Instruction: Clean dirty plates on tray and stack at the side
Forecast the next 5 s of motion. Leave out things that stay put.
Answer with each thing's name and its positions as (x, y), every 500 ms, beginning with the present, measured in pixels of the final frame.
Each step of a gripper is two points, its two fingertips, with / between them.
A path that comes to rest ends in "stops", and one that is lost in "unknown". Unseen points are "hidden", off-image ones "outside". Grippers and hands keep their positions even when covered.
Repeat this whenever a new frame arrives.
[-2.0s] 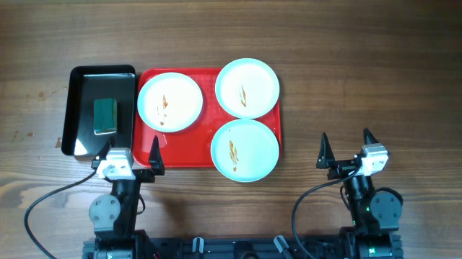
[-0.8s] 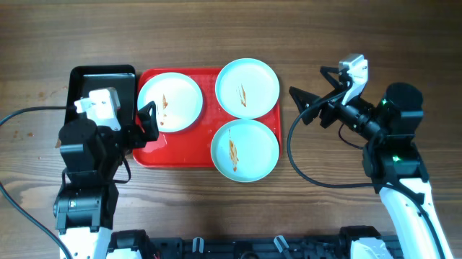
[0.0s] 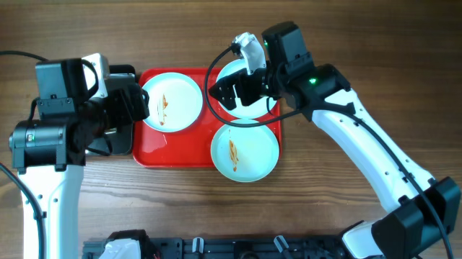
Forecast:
green sponge: (105, 116) (105, 116) (105, 116) (105, 116) (105, 116) (107, 118) (125, 114) (158, 105) (171, 119) (173, 127) (169, 118)
light blue plate: (170, 102) (170, 102) (170, 102) (172, 110) (174, 116) (173, 116) (175, 114) (177, 112) (176, 114) (176, 116) (175, 112)
robot's left gripper: (107, 106)/(146, 95) (96, 108)/(133, 87) (93, 106)/(125, 84) (92, 105)/(124, 83) (92, 112)/(121, 96) (99, 117)/(119, 109) (112, 116)/(112, 116) (166, 102)/(166, 102) (177, 121)/(177, 121) (163, 117)/(163, 117) (171, 99)/(171, 99)
robot's right gripper: (210, 92)/(237, 77) (198, 95)/(222, 92) (190, 94)/(205, 95) (198, 107)/(199, 107) (205, 114)/(206, 114) (205, 113)/(205, 113) (205, 111)/(205, 111) (207, 108)/(207, 108) (208, 109)/(208, 109) (203, 110)/(203, 110) (206, 108)/(206, 108)

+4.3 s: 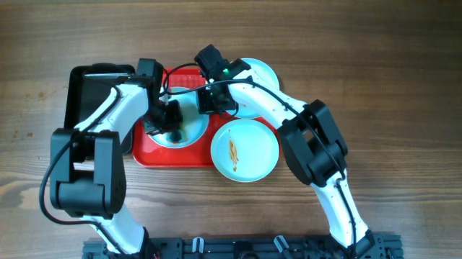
green sponge: (175, 130) (171, 122) (166, 113) (164, 109) (169, 122) (173, 135) (167, 123) (145, 105) (117, 107) (106, 110) (100, 113)
light blue plate: (177, 117) (175, 113) (174, 109) (172, 107) (172, 116) (172, 124) (175, 108) (172, 111) (173, 109) (172, 92) (170, 71)
robot's left gripper: (177, 129)/(177, 129) (158, 97)/(158, 97) (180, 127)/(181, 127) (162, 98)/(162, 98) (171, 126)/(171, 126) (174, 132)/(174, 132) (164, 126)/(165, 126) (145, 93)/(145, 93) (119, 102)/(119, 102) (90, 113)/(90, 113) (91, 113)/(91, 113)
robot's right gripper: (206, 110)/(206, 110) (204, 109)/(204, 109) (205, 111)/(206, 111) (204, 110)/(204, 110) (205, 113)/(205, 113) (201, 114)/(202, 114) (204, 110)/(205, 110) (197, 110)/(204, 110) (199, 110)/(199, 110) (212, 65)/(212, 65) (191, 49)/(191, 49)

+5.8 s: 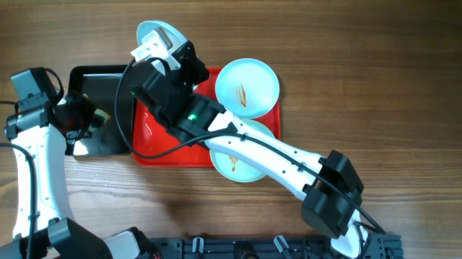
green sponge: (96, 115) (97, 117) (97, 117) (97, 117) (97, 117) (113, 111) (117, 109) (117, 109) (120, 109) (127, 108) (136, 108)
light blue plate: (167, 56) (177, 99) (254, 88) (315, 84) (331, 98) stops
light blue plate: (244, 150) (244, 150) (244, 150) (244, 150) (244, 150) (244, 150) (242, 152) (224, 150) (192, 124) (190, 124) (185, 125)
robot's left gripper: (91, 113)/(91, 113) (92, 115)/(92, 115) (92, 115)/(92, 115) (93, 115)/(93, 115) (93, 116)/(93, 115) (112, 109)/(112, 108) (113, 108)/(113, 108) (113, 108)/(113, 107) (113, 107)/(113, 107) (129, 103)/(129, 103) (133, 105)/(133, 105)
robot's right gripper: (189, 44)/(189, 44) (202, 79)/(202, 79) (265, 60)/(265, 60) (348, 96)/(348, 96) (336, 103)/(345, 111) (279, 122)/(291, 124) (275, 149)/(282, 149) (260, 156)/(261, 156) (218, 131)/(223, 131) (223, 120)/(229, 120) (208, 128)/(216, 128)

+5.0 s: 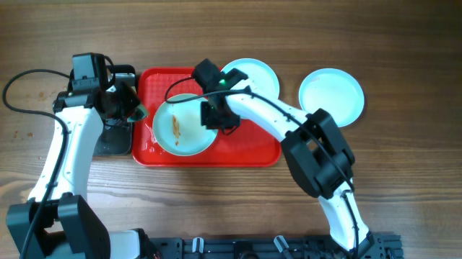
green sponge: (136, 108) (142, 109) (158, 118) (166, 131) (158, 122) (166, 111) (179, 114) (185, 130) (177, 128) (177, 127) (168, 122)
light blue plate: (186, 124) (176, 125) (172, 122) (172, 124) (169, 120) (171, 114) (173, 115) (169, 127) (161, 123) (160, 122) (170, 115)
robot's left gripper: (133, 105)/(133, 105) (138, 103)/(138, 103) (160, 107)/(160, 107) (168, 130)/(168, 130) (151, 115)/(151, 115) (167, 102)/(167, 102) (170, 112)/(170, 112) (184, 133)/(184, 133) (175, 127)/(175, 127) (175, 126)/(175, 126) (166, 119)/(167, 119)
robot's right gripper: (211, 127)/(218, 127) (206, 118)/(208, 118) (204, 119)/(204, 119) (203, 120)/(203, 120) (200, 120)/(200, 120) (202, 118)/(202, 118) (204, 119)/(204, 119) (199, 121)/(200, 121) (192, 119)/(199, 119) (189, 115)/(192, 115) (205, 118)/(205, 118)

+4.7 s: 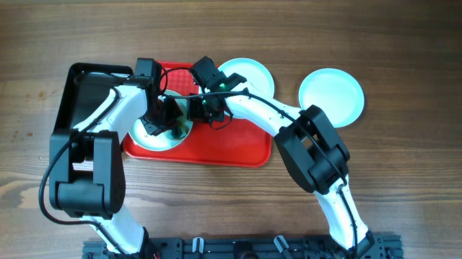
green sponge: (177, 127) (160, 117) (165, 107) (170, 97) (169, 93) (158, 95) (147, 98) (138, 99) (132, 95) (127, 92) (127, 92)
light blue plate: (160, 120) (179, 110) (178, 110) (176, 109) (175, 110) (175, 113) (175, 117) (182, 113) (200, 100) (214, 88) (212, 78)
robot's left gripper: (175, 125)/(175, 125) (158, 114)/(158, 114) (172, 81)/(173, 81) (191, 76)/(191, 76) (161, 101)/(161, 101) (176, 127)/(176, 127) (154, 118)/(155, 118) (139, 94)/(139, 94) (125, 89)/(125, 89) stops
robot's right gripper: (192, 119)/(193, 119) (211, 115)/(211, 115) (212, 113)/(212, 113) (210, 115)/(210, 115) (205, 117)/(205, 117) (206, 118)/(206, 118) (204, 118)/(204, 118) (200, 112)/(209, 114) (220, 112)/(220, 112) (245, 89)/(245, 89) (238, 76)/(238, 76)

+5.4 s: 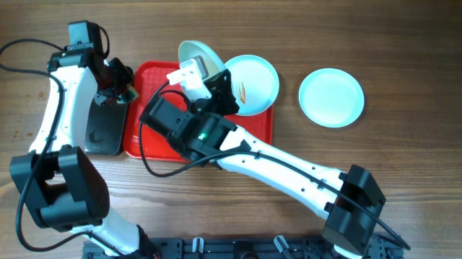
light blue plate: (206, 72) (243, 67) (320, 83) (331, 96) stops
light blue plate: (247, 85) (247, 85) (247, 85) (247, 85) (246, 85) (245, 85) (244, 85) (232, 109) (224, 117) (222, 119) (217, 105)
red tray: (200, 114) (200, 114) (200, 114) (200, 114) (203, 114) (207, 114) (211, 114) stops
robot's right gripper: (226, 72)/(226, 72) (284, 63)/(284, 63) (365, 97)/(366, 97) (327, 86)/(336, 92) (263, 127)/(273, 127) (276, 117)/(277, 117) (266, 82)/(276, 82) (263, 114)/(265, 114) (240, 97)/(254, 92) (247, 104)/(249, 102) (247, 105)/(247, 105)

